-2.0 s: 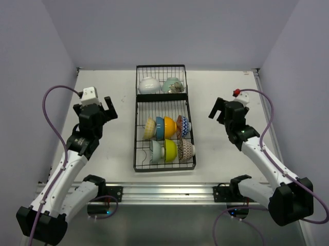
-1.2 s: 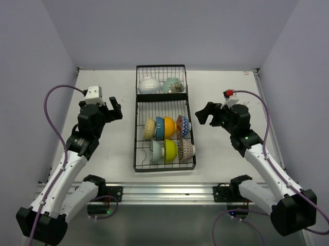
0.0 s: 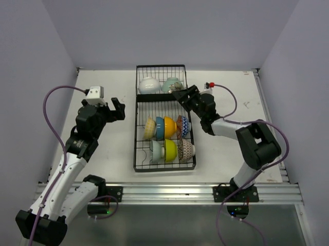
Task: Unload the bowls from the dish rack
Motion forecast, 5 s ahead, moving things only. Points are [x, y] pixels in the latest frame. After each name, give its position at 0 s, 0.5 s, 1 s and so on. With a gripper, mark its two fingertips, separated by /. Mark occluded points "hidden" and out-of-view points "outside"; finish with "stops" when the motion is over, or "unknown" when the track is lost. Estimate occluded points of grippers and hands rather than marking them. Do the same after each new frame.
green floral bowl: [173, 86] [173, 86] [173, 86] [173, 85] [173, 83] [173, 81] [173, 78] [172, 74] [172, 71] [170, 73] [169, 75]
robot's left gripper: [105, 105]/[124, 104] [106, 106]/[125, 105] [107, 106]/[126, 105] [108, 106]/[127, 106] [108, 106]/[127, 106] [108, 106]/[127, 106] [109, 106]/[127, 106] [108, 106]/[127, 106] [107, 106]/[126, 106] [119, 100]/[139, 106] [141, 95]/[161, 104]
robot's right gripper: [173, 92]/[178, 98] [172, 89]/[175, 95] [172, 88]/[175, 92] [173, 87]/[174, 90] [172, 84]/[172, 86] [172, 81]/[172, 82] [171, 75]/[171, 76] [168, 71]/[169, 72] [170, 68]/[170, 68] [172, 66]/[172, 66] [171, 72]/[171, 73]

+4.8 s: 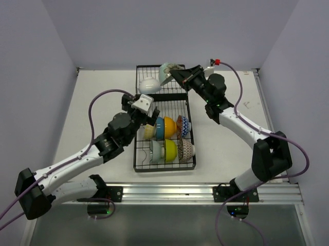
green floral bowl: [170, 74] [167, 77] [165, 80] [162, 83] [158, 85] [154, 87] [148, 88] [130, 77] [112, 88] [108, 94] [111, 94]
robot's left gripper: [137, 96]/[156, 105] [143, 91]/[163, 98] [142, 86]/[161, 91] [150, 88]/[156, 90] [150, 86]/[151, 87] [147, 90]/[148, 91] [139, 88]/[140, 88] [106, 78]/[106, 78] [94, 96]/[94, 96] [105, 103]/[105, 103] [106, 102]/[107, 102]
robot's right gripper: [171, 71]/[171, 72] [173, 71]/[173, 72] [172, 79]/[172, 80] [167, 82]/[167, 83] [166, 85]/[166, 86] [164, 85]/[163, 92] [167, 86]/[166, 97] [182, 94]/[184, 103] [188, 105]/[195, 110] [189, 111]/[197, 117] [188, 114]/[196, 120]

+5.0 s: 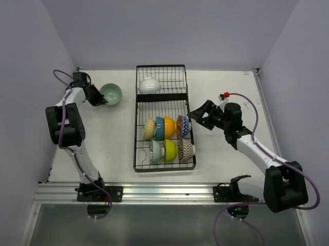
white bowl: [150, 86] [150, 86] [150, 86] [150, 86] [150, 86] [150, 86] [150, 86] [148, 85] [148, 82] [149, 80] [148, 74]
robot's left gripper: [106, 102]/[107, 102] [104, 105]/[105, 103] [101, 107]/[107, 101] [94, 95]/[104, 87] [106, 97]/[123, 97] [106, 100]/[125, 101] stops
robot's right gripper: [188, 114]/[196, 120] [187, 115]/[195, 121] [187, 115]/[195, 120] [186, 111]/[193, 116] [162, 97]/[169, 102] [149, 89]/[156, 96] [147, 86]/[153, 94] [147, 84]/[150, 91] [148, 84]/[149, 87] [147, 77]/[147, 78] [147, 70]/[147, 70]

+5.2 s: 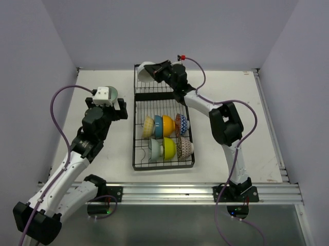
white bowl: [147, 72] [147, 79] [147, 78] [146, 83] [148, 86] [151, 89] [156, 98] [155, 99] [147, 90] [129, 84] [111, 81]
robot's left gripper: [105, 102]/[125, 102] [114, 97]/[133, 100] [123, 89]/[142, 95] [131, 87]/[148, 91] [137, 87]/[142, 88] [139, 88]/[141, 89] [141, 90]/[143, 90] [142, 93]/[143, 93] [134, 85]/[135, 85] [100, 73]/[101, 73] [94, 85]/[95, 85]
robot's right gripper: [145, 67]/[145, 67] [144, 72]/[145, 73] [147, 71]/[147, 72] [146, 77]/[146, 77] [148, 80]/[149, 81] [149, 83]/[149, 83] [150, 86]/[150, 87] [154, 84]/[154, 88] [168, 84]/[168, 91] [173, 91]/[174, 96] [188, 98]/[188, 98]

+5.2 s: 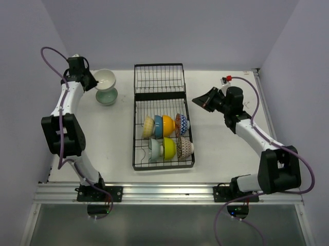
white bowl: [104, 80] [104, 84] [104, 88] [106, 92] stops
robot's left gripper: [94, 85]/[95, 85] [94, 89]/[95, 88] [94, 93]/[95, 92] [96, 97]/[96, 97] [95, 97]/[97, 96] [94, 98]/[97, 96] [93, 97]/[96, 95] [95, 98]/[95, 97] [95, 99]/[97, 98] [91, 96]/[100, 90] [106, 97]/[116, 93]
robot's right gripper: [193, 100]/[193, 100] [192, 103]/[192, 103] [192, 104]/[192, 104] [192, 105]/[192, 105] [192, 106]/[192, 106] [191, 106]/[191, 106] [191, 107]/[191, 107] [191, 107]/[191, 107] [191, 107]/[191, 107] [191, 107]/[191, 108] [190, 108]/[195, 111]

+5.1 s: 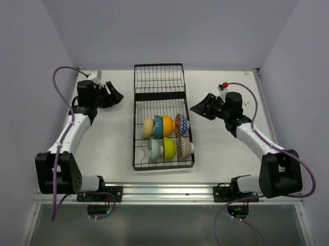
pale yellow patterned bowl: [149, 127] [149, 127] [149, 127] [149, 127] [148, 127] [148, 127] [147, 127] [146, 127] [145, 124] [140, 113] [136, 106]
robot's left gripper: [112, 99]/[122, 96] [130, 109]/[139, 110] [138, 117]/[147, 119] [147, 125]/[149, 125] [148, 126]/[149, 126] [148, 126]/[148, 126] [144, 126]/[144, 126] [143, 124]/[143, 124] [142, 121]/[143, 121] [142, 114]/[142, 114] [126, 95]/[126, 95]
robot's right gripper: [191, 109]/[196, 111] [194, 114]/[202, 116] [195, 119]/[204, 122] [195, 122]/[204, 124] [197, 122]/[206, 124] stops

